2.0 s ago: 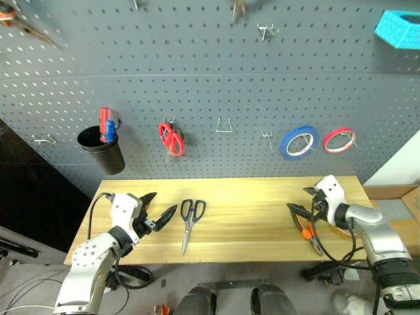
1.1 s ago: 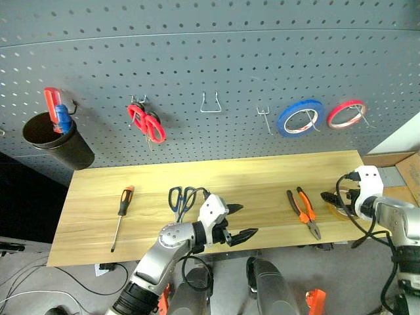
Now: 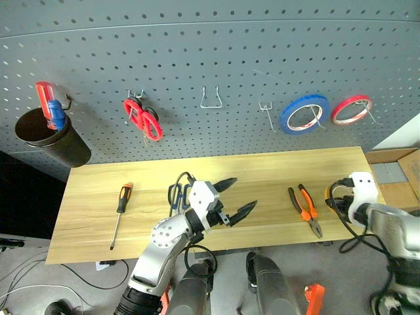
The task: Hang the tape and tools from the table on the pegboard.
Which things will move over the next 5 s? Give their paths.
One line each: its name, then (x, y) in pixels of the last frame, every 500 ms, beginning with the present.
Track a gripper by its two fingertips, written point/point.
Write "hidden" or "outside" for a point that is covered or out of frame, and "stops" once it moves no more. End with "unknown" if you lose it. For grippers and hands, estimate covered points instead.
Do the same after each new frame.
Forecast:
yellow tape roll: (341, 196) (309, 160) (277, 124) (260, 121) (260, 128) (264, 131) (261, 130) stops
orange and black pliers: (306, 211) (304, 209) (303, 209) (302, 206) (301, 206) (302, 207) (301, 205) (303, 205) (302, 205) (299, 203) (257, 180)
left gripper: (238, 179)/(257, 201) (216, 164)/(240, 185) (205, 158)/(230, 178) (205, 158)/(230, 177) (203, 160)/(228, 179) (205, 191)/(221, 215) (197, 204)/(210, 228) (190, 202)/(203, 225) (190, 199)/(204, 222) (191, 193)/(206, 216) (181, 171)/(200, 190)
right gripper: (335, 199)/(325, 201) (301, 166)/(293, 172) (270, 138)/(262, 147) (252, 133)/(245, 141) (251, 138)/(240, 150) (285, 189)/(273, 203) (305, 200)/(292, 208) (308, 201)/(295, 206) (308, 203)/(294, 206) (304, 202)/(291, 205) (262, 172)/(249, 192)

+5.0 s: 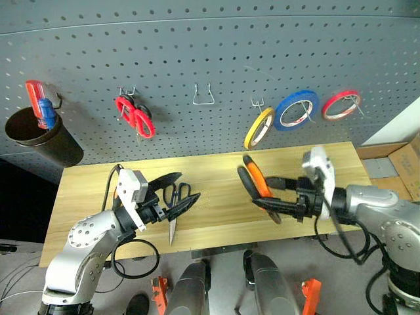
orange and black pliers: (260, 189) (221, 56) (191, 51) (187, 49) (188, 68) (194, 79) (197, 80) (201, 80) stops
blue-handled scissors: (175, 209) (177, 207) (174, 208) (174, 208) (174, 208) (175, 208) (177, 207) (179, 207) (179, 207) (178, 207) (175, 192)
left gripper: (182, 173)/(201, 193) (165, 136)/(194, 154) (167, 140)/(197, 157) (164, 133)/(196, 150) (161, 133)/(193, 151) (157, 147)/(187, 162) (151, 179)/(177, 188) (156, 210)/(177, 214) (165, 214)/(185, 216) (171, 214)/(184, 216) (170, 201)/(175, 203)
right gripper: (264, 180)/(252, 201) (231, 55)/(207, 70) (201, 39)/(174, 62) (198, 36)/(170, 57) (196, 57)/(169, 82) (207, 96)/(180, 123) (230, 175)/(213, 200) (232, 179)/(216, 204) (225, 182)/(211, 212) (228, 184)/(215, 214) (228, 184)/(217, 214)

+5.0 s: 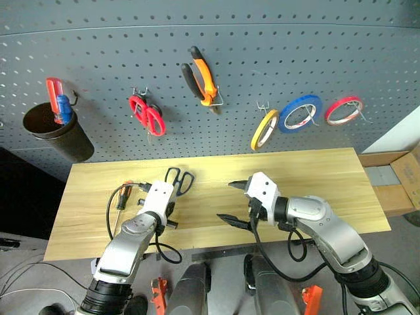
orange and black pliers: (202, 81) (207, 82) (205, 83) (210, 83) (210, 83) (207, 86) (207, 87) (210, 87) (209, 87) (204, 87) (207, 87)
blue-handled scissors: (175, 192) (186, 182) (151, 121) (140, 131) (154, 133) (155, 135) (154, 133) (154, 129) (156, 131) (150, 132) (152, 131)
orange and black screwdriver: (122, 209) (125, 209) (123, 209) (125, 209) (125, 209) (124, 211) (124, 211) (125, 211) (124, 211) (129, 208) (111, 169)
left gripper: (170, 201)/(175, 203) (177, 187)/(183, 191) (144, 135)/(154, 138) (136, 147)/(145, 150) (148, 150)/(157, 154) (154, 146)/(161, 147) (132, 185)/(152, 182) (117, 195)/(127, 192) (121, 205)/(136, 203) (126, 201)/(137, 201) (107, 161)/(115, 161)
right gripper: (228, 184)/(217, 214) (223, 188)/(213, 219) (222, 182)/(213, 212) (224, 182)/(215, 211) (224, 182)/(214, 211) (222, 180)/(213, 209) (219, 182)/(210, 213) (207, 188)/(197, 220) (209, 186)/(198, 217) (210, 184)/(199, 216) (208, 182)/(197, 214)

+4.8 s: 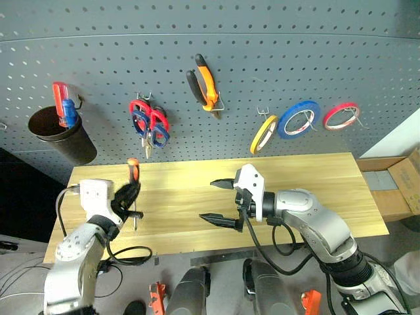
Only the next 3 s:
orange and black pliers: (205, 87) (211, 88) (217, 88) (214, 87) (211, 87) (213, 88) (212, 91)
blue-handled scissors: (150, 131) (156, 130) (162, 129) (158, 130) (157, 129) (158, 130) (159, 133)
orange and black screwdriver: (135, 190) (75, 137) (15, 85) (18, 84) (46, 104) (71, 115) (80, 123)
left gripper: (131, 184)/(140, 184) (72, 128)/(77, 127) (12, 72)/(13, 70) (11, 69)/(22, 68) (30, 87)/(58, 87) (65, 105)/(102, 108) (130, 161)/(155, 167)
right gripper: (210, 183)/(199, 215) (206, 180)/(195, 213) (201, 176)/(192, 210) (199, 154)/(185, 188) (197, 138)/(181, 173) (206, 139)/(189, 175) (233, 179)/(222, 206)

